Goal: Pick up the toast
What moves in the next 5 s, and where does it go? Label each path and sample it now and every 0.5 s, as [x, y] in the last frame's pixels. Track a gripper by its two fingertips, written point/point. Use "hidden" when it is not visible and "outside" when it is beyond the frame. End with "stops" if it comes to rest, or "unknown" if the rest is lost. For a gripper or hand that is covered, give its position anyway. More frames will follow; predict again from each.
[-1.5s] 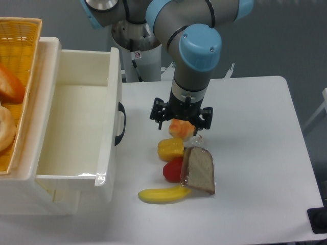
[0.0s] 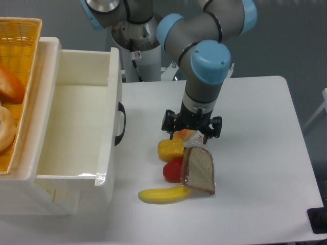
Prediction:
wrapped toast slice: [198, 170] [198, 170] [198, 170] [198, 170] [198, 170] [199, 170] [200, 171] [202, 174] [202, 175] [198, 170] [190, 160]
red bell pepper: [174, 170] [174, 170] [174, 170] [174, 170] [174, 170] [175, 171] [176, 171] [152, 174] stops
gripper: [203, 141]/[173, 137] [212, 149]/[183, 146] [210, 155]/[182, 152] [206, 163]/[178, 160] [203, 165]/[176, 162] [203, 167]/[175, 163] [200, 167]/[179, 164] [191, 166]/[189, 166] [192, 166]/[192, 166] [190, 162]/[190, 162] [182, 143]/[182, 143]

